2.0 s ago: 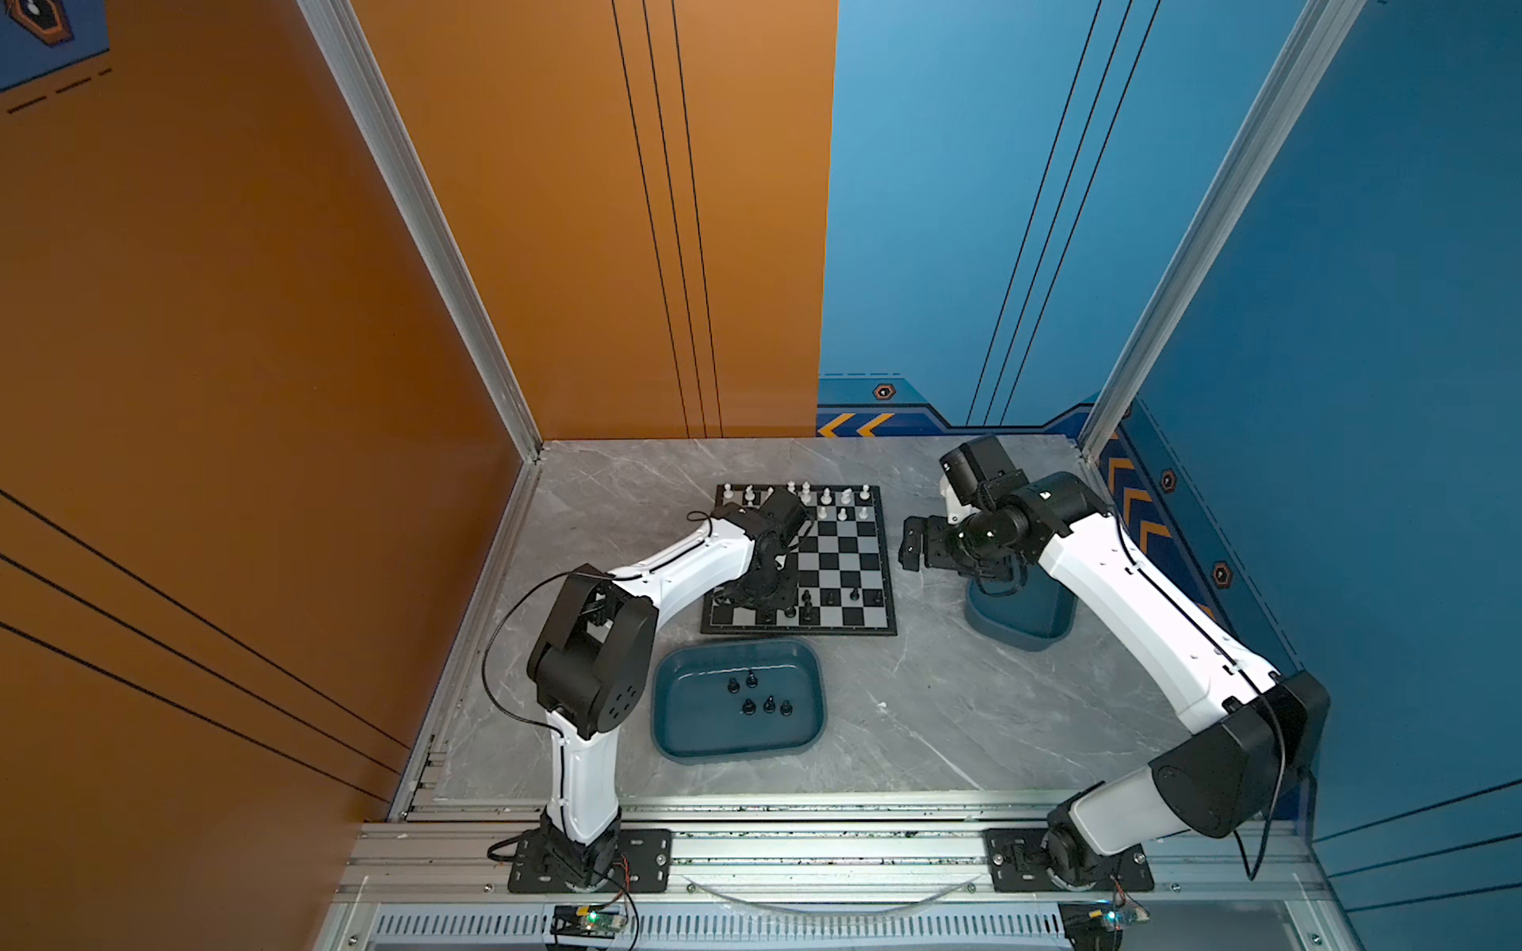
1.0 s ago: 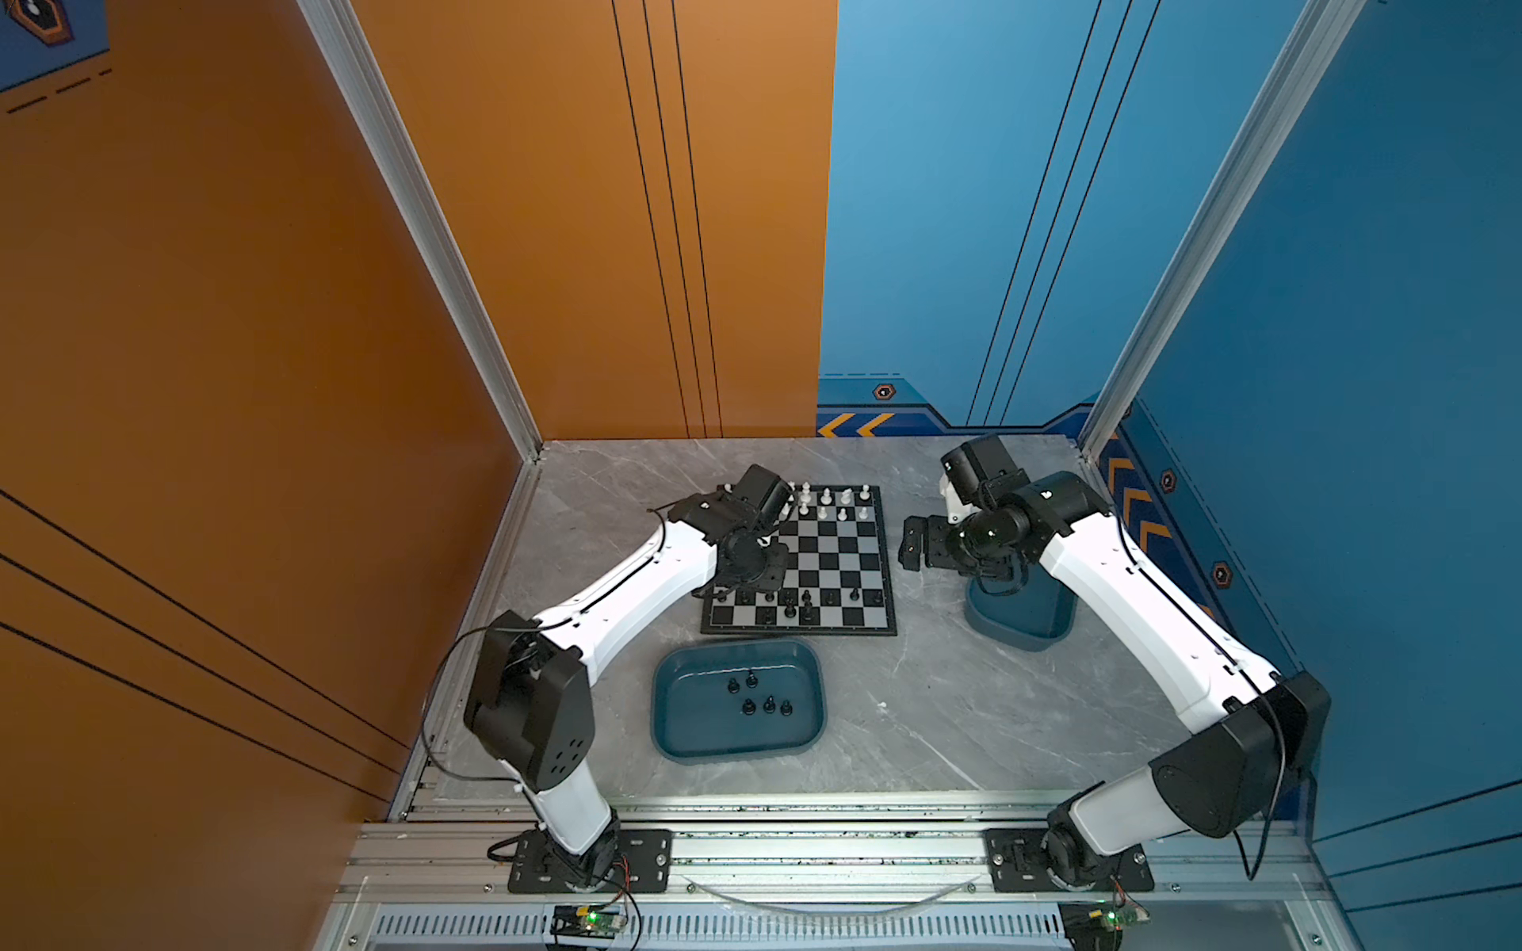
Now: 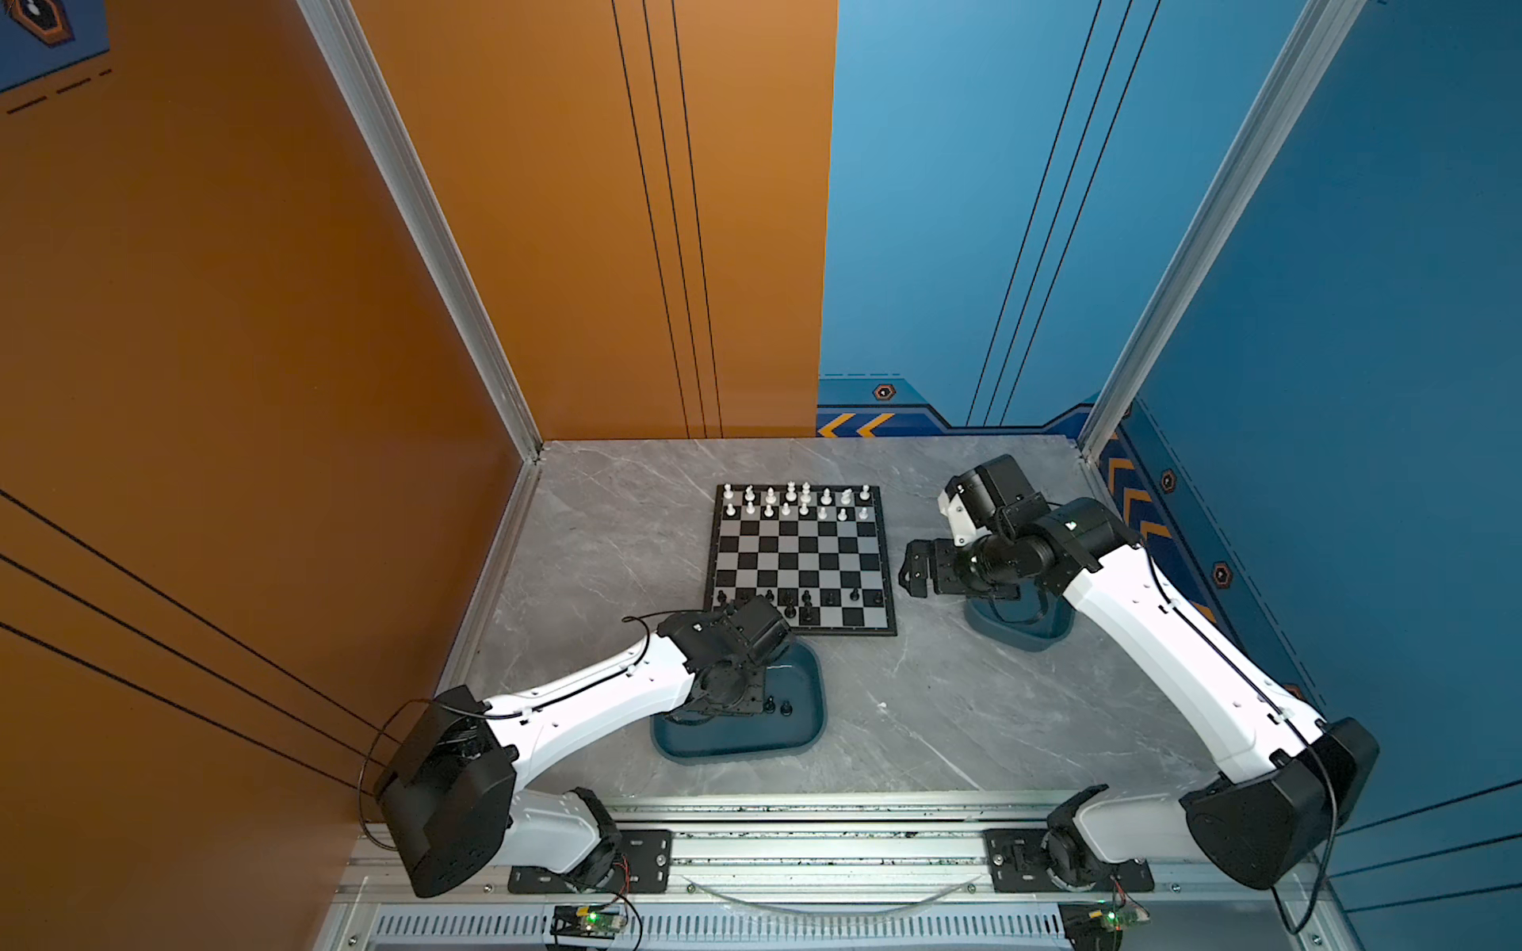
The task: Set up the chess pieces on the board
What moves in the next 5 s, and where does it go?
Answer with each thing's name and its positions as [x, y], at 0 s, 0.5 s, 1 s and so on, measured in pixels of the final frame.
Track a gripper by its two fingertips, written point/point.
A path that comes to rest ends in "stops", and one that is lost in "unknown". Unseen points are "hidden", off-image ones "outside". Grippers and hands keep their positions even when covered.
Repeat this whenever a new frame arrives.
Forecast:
robot's left gripper: [726, 698]/[746, 698] [738, 700]/[756, 701] [743, 699]/[758, 700] [747, 700]/[755, 701] [751, 682]/[756, 682] [780, 613]/[786, 614] [819, 593]/[824, 594] [834, 608]/[839, 610] stops
robot's right gripper: [901, 579]/[964, 583] [908, 583]/[971, 587] [911, 582]/[975, 586] [916, 581]/[979, 586] [917, 580]/[980, 586] [921, 583]/[984, 588] [938, 584]/[1002, 592] [958, 582]/[1024, 595] stops

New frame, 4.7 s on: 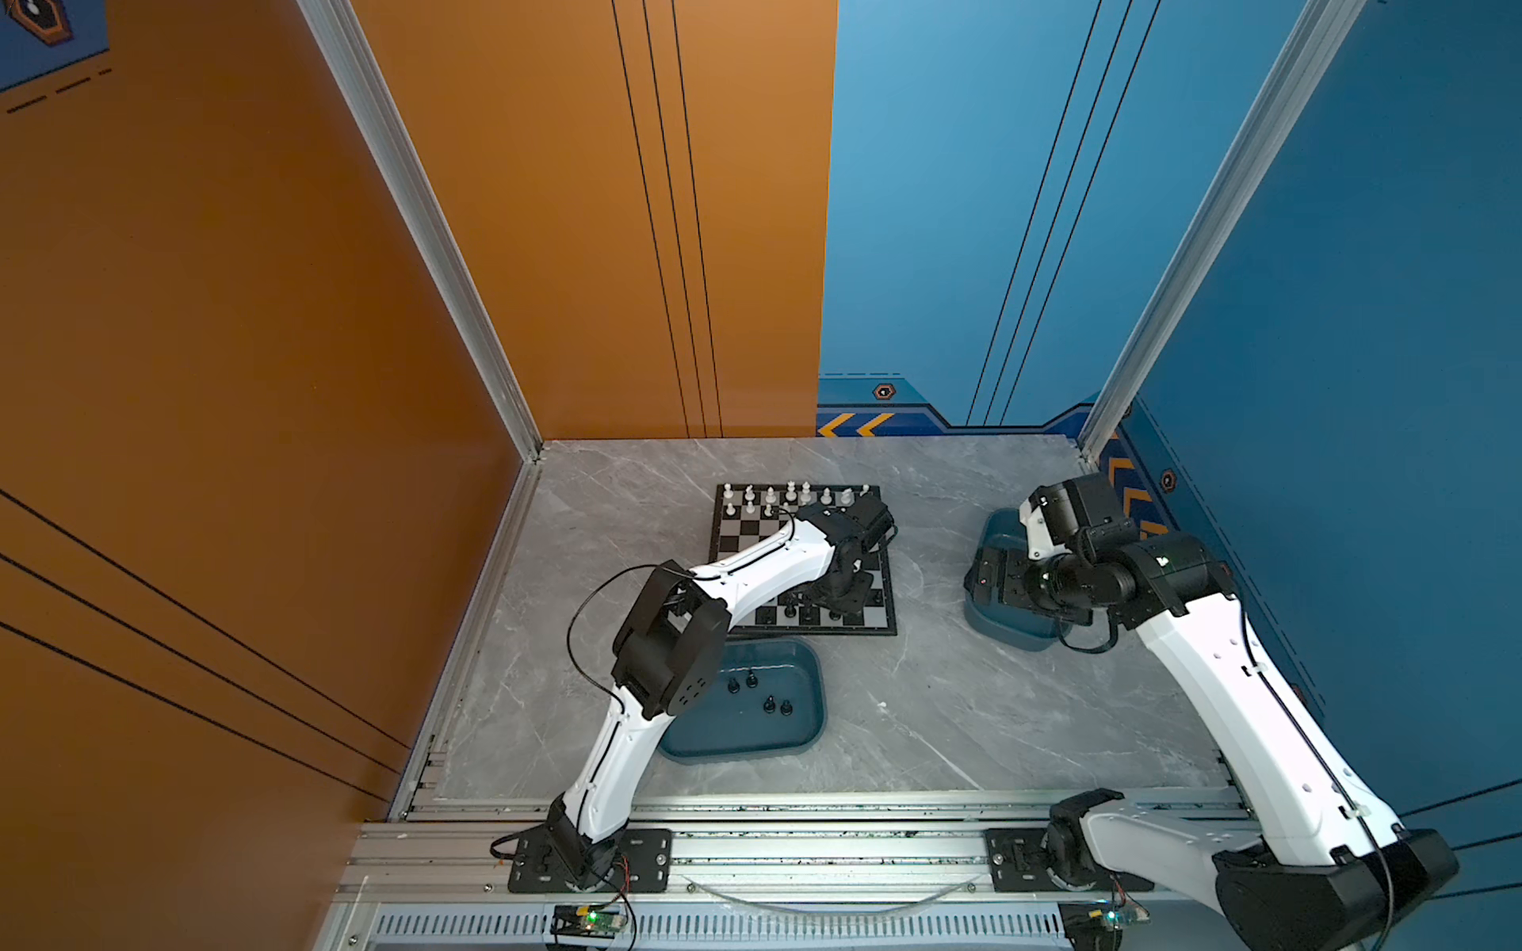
robot's left gripper: [833, 603]/[843, 607] [829, 595]/[846, 601] [798, 570]/[820, 575] [703, 647]/[727, 647] [714, 657]/[736, 655] [751, 649]/[770, 650] [756, 654]/[774, 655] [753, 662]/[771, 663] [747, 673]/[765, 674] stops
robot's right gripper: [967, 583]/[1033, 598] [966, 582]/[1032, 597] [942, 577]/[1008, 587] [878, 578]/[941, 574] [866, 581]/[928, 576] [877, 582]/[940, 578] [885, 583]/[949, 580] [886, 586]/[950, 583] [891, 589]/[956, 586] stops

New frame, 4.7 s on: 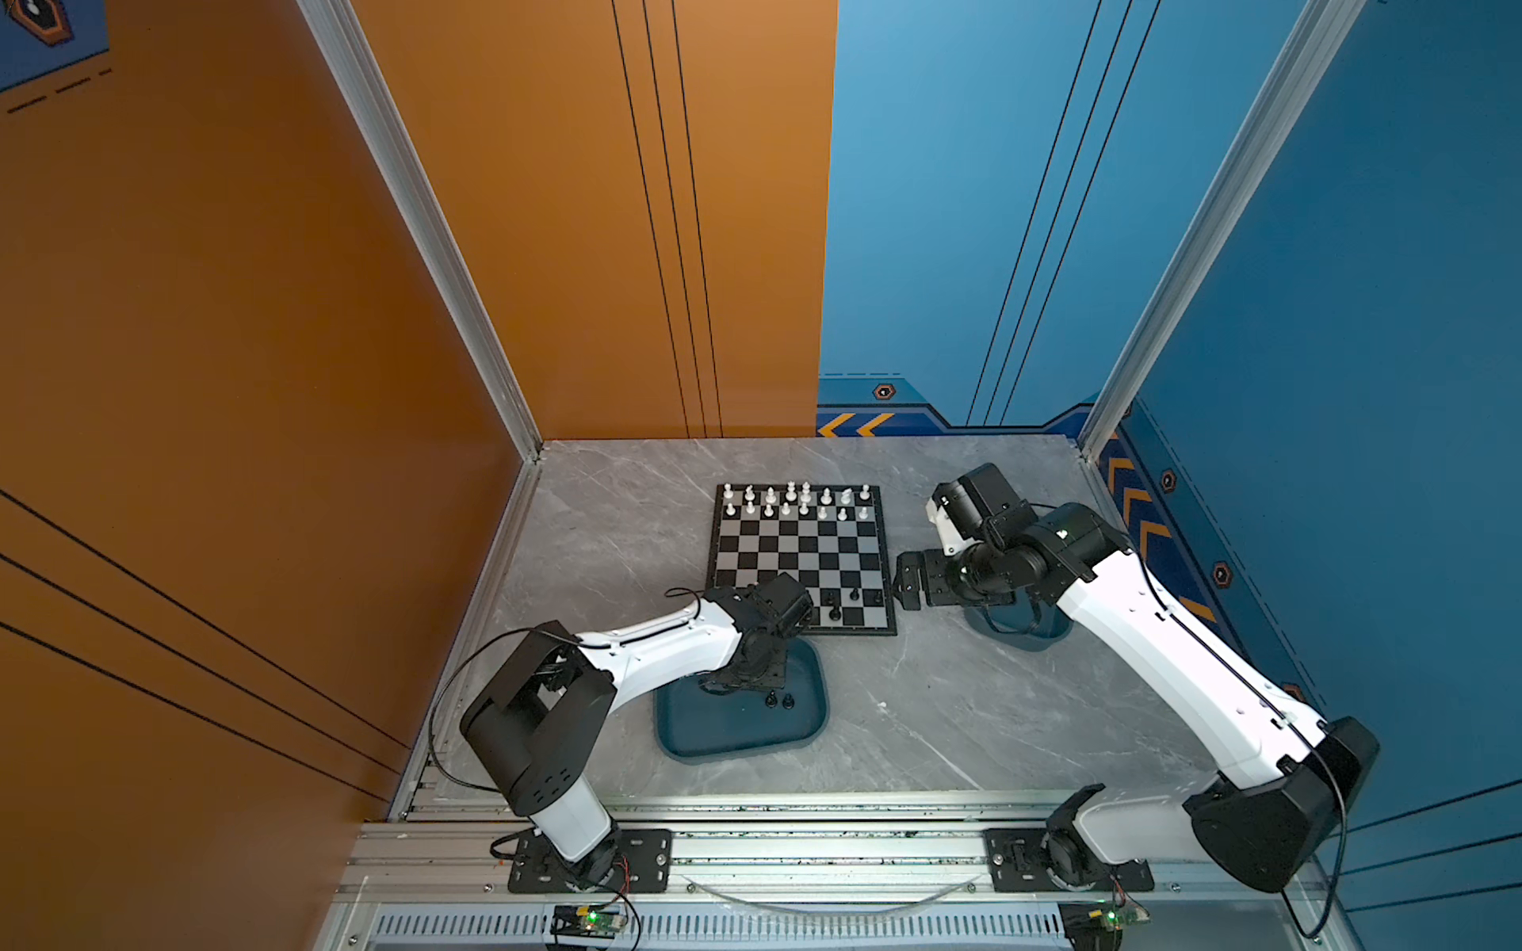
robot's left gripper: [748, 678]/[763, 679] [750, 676]/[764, 677] [755, 671]/[766, 672] [758, 671]/[762, 671] [758, 655]/[762, 655] [748, 624]/[752, 624] [737, 612]/[740, 612] stops
robot's right gripper: [895, 590]/[959, 588] [897, 589]/[962, 587] [901, 586]/[966, 586] [903, 585]/[968, 585] [904, 584]/[968, 585] [901, 584]/[965, 585] [900, 578]/[963, 580] [898, 572]/[962, 575] [896, 561]/[960, 564] stops

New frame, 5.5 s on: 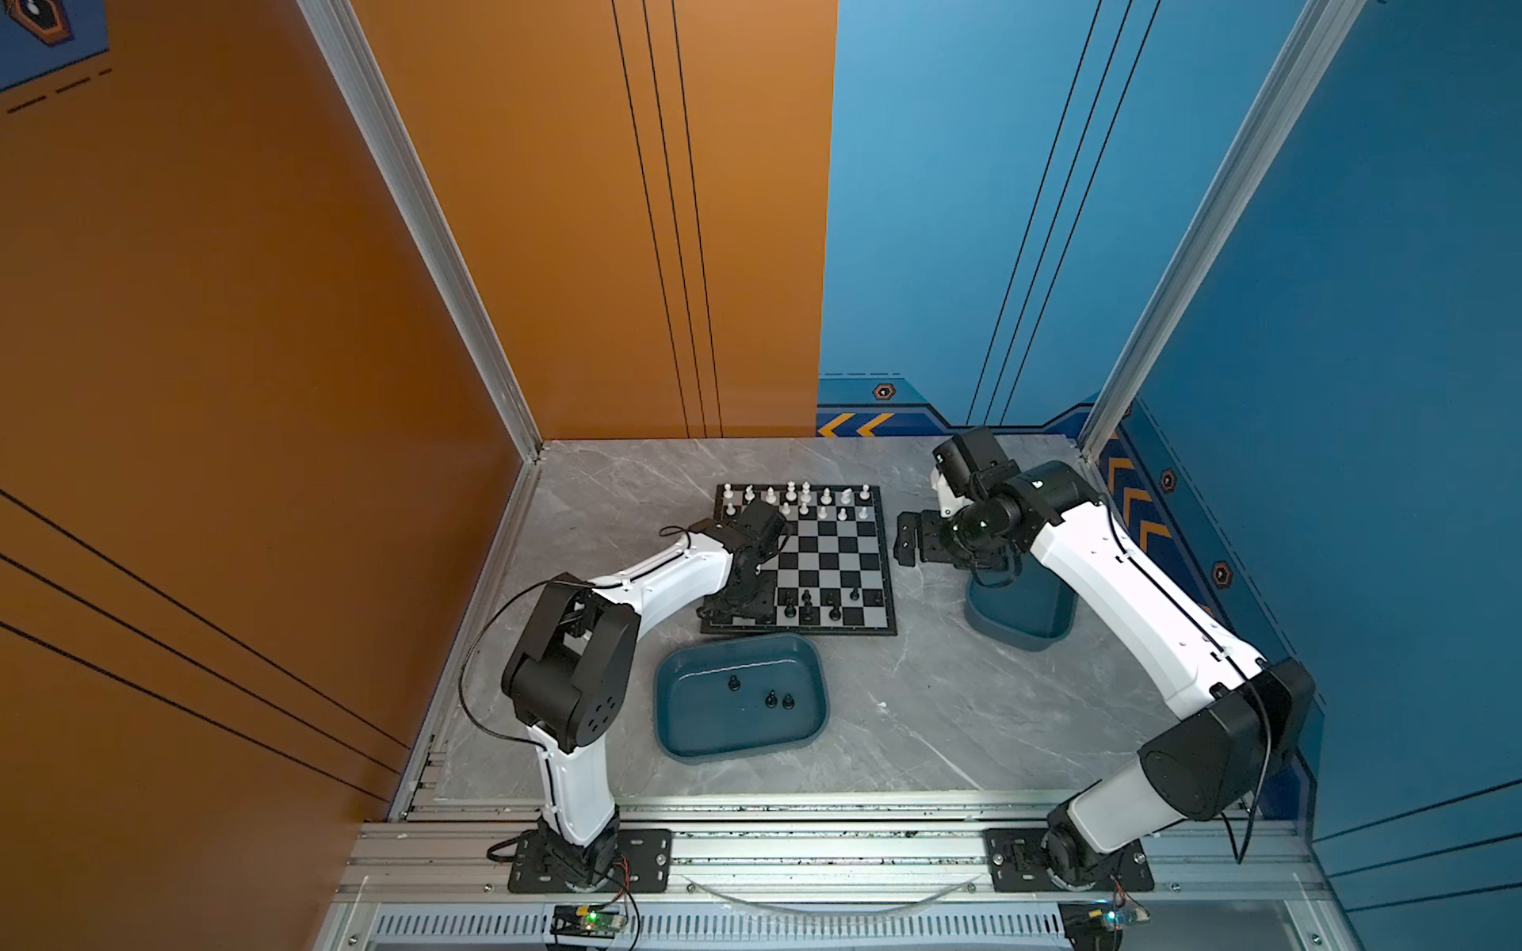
robot's left gripper: [740, 607]/[755, 608] [733, 585]/[751, 586] [727, 659]/[745, 660] [729, 684]/[746, 684] [733, 681]/[746, 682] [733, 680]/[740, 680] [733, 675]/[738, 676] [731, 633]/[736, 633] [714, 621]/[720, 621] stops
robot's right gripper: [896, 553]/[959, 558] [894, 553]/[957, 558] [888, 573]/[951, 575] [897, 580]/[960, 581] [904, 584]/[968, 585] [906, 584]/[970, 585] [908, 584]/[972, 586] [902, 583]/[966, 584] [896, 577]/[960, 578] [891, 565]/[955, 567] [889, 560]/[952, 563]

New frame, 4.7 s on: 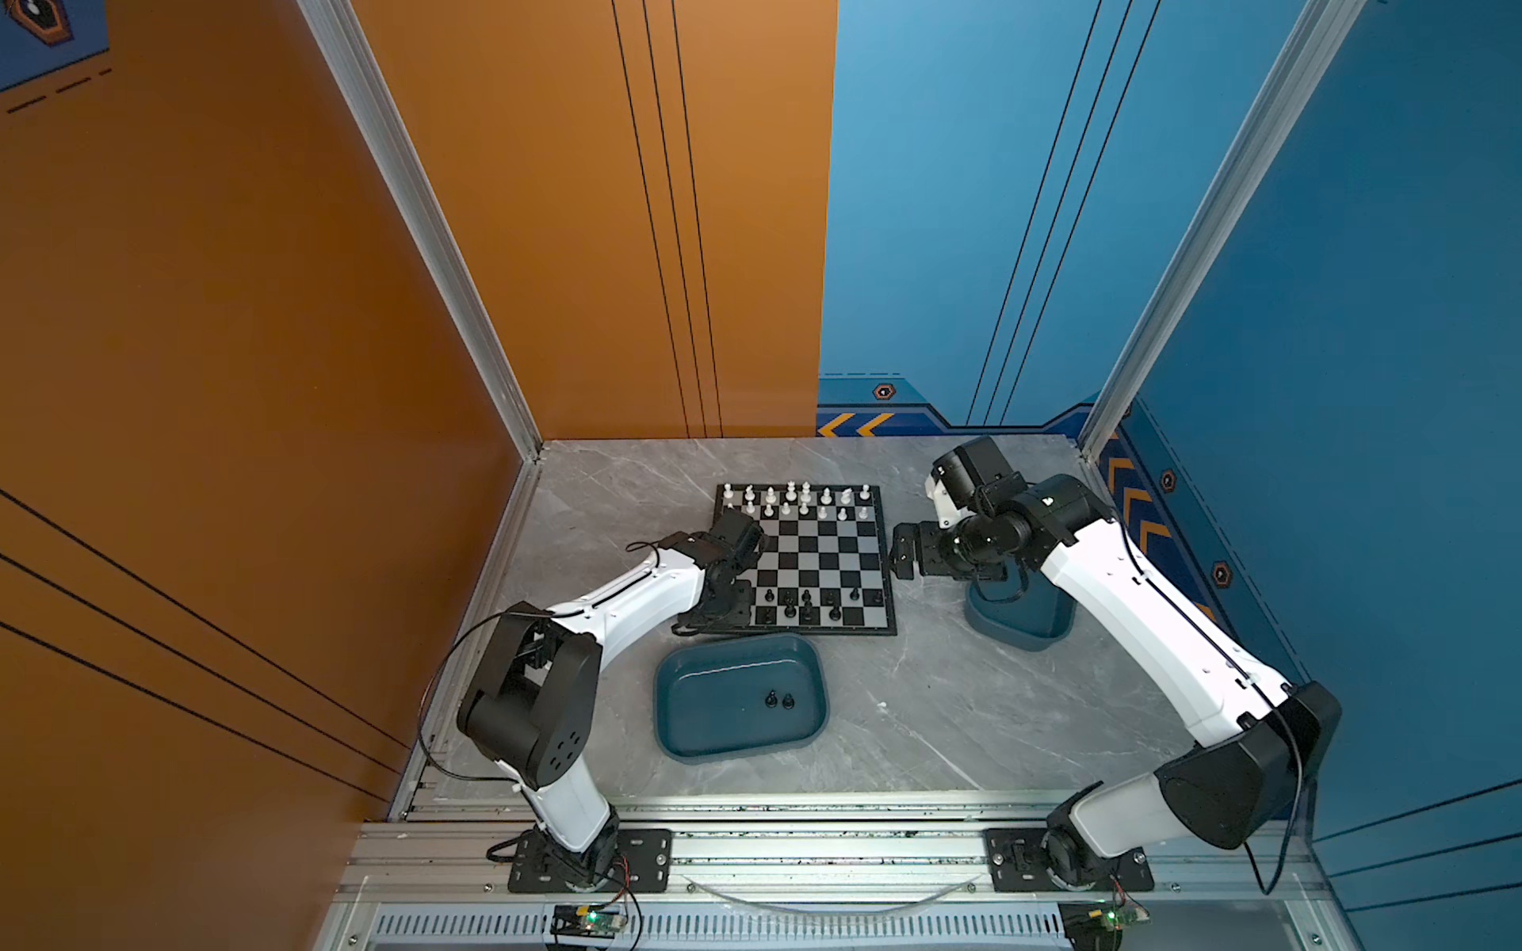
robot's left gripper: [719, 617]/[724, 617] [716, 617]/[722, 617] [718, 613]/[724, 613] [720, 611]/[725, 611] [718, 609]/[731, 609] [716, 598]/[736, 598] [679, 639]/[701, 635] [641, 666]/[669, 658] [636, 680]/[665, 673] stops
robot's right gripper: [891, 564]/[954, 566] [888, 558]/[952, 561] [887, 555]/[950, 558] [886, 553]/[949, 556] [887, 550]/[949, 554] [888, 549]/[950, 553] [878, 573]/[902, 571] [795, 641]/[826, 628] [766, 686]/[790, 674] [752, 702]/[775, 691] [756, 705]/[777, 697]

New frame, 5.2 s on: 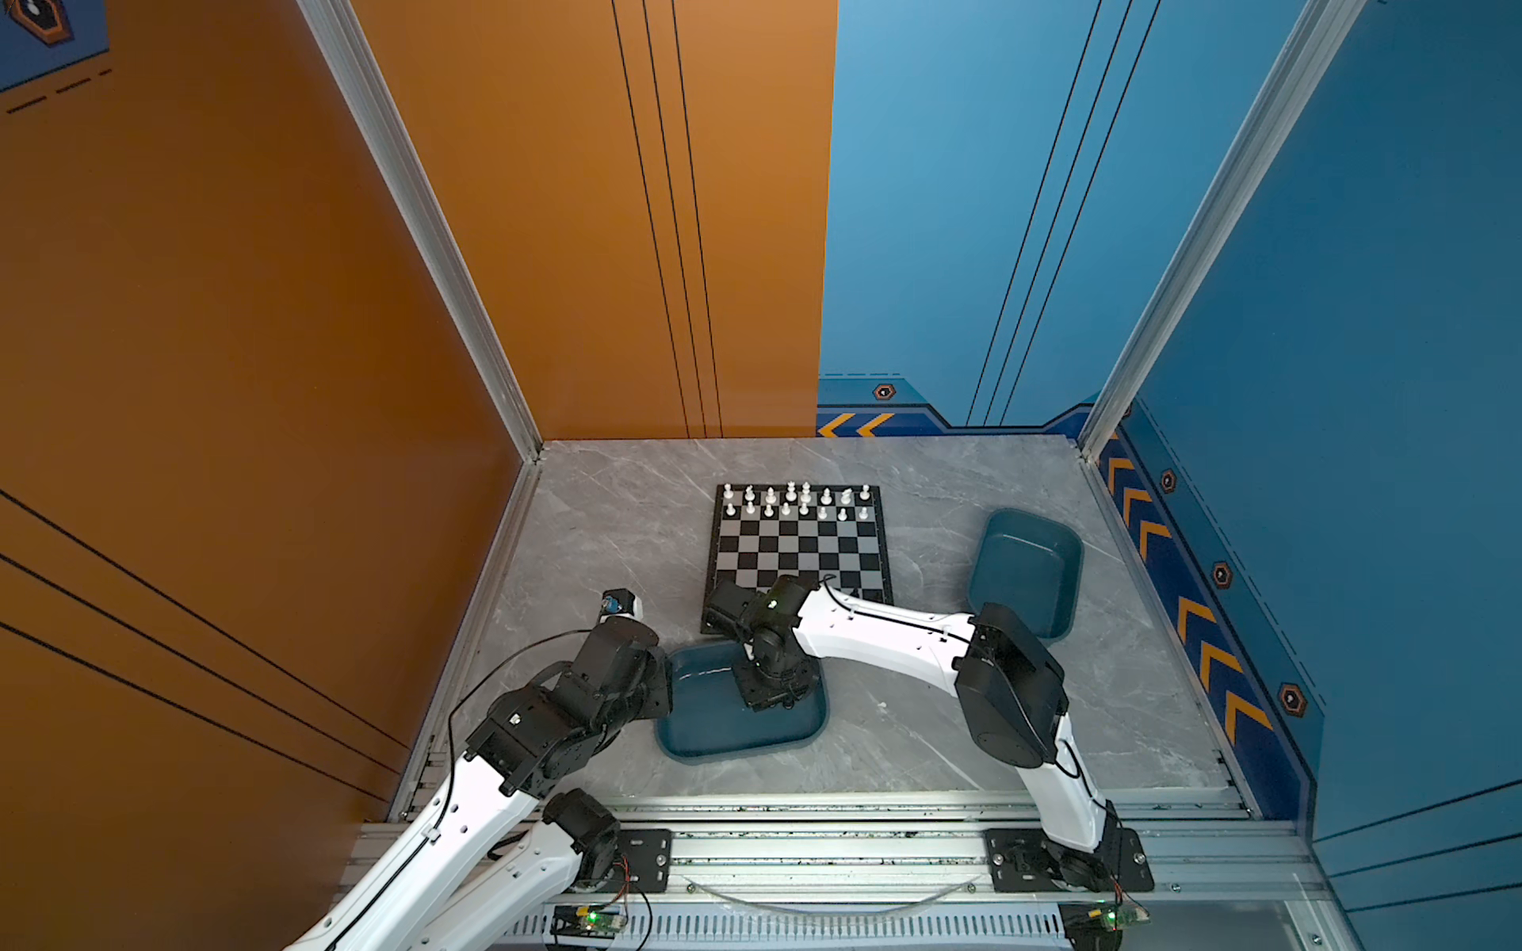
robot's left gripper: [641, 672]/[672, 669] [635, 673]/[667, 670] [633, 672]/[664, 669] [632, 672]/[663, 668] [630, 671]/[661, 667] [627, 666]/[658, 662] [635, 649]/[667, 645] [665, 612]/[695, 611] stops
robot's right gripper: [757, 705]/[778, 697] [761, 701]/[780, 694] [762, 703]/[778, 698] [763, 705]/[777, 700] [761, 695]/[767, 693] [758, 654]/[762, 653] [850, 593]/[854, 593] [868, 608]/[872, 607] [858, 612]/[862, 611] stops

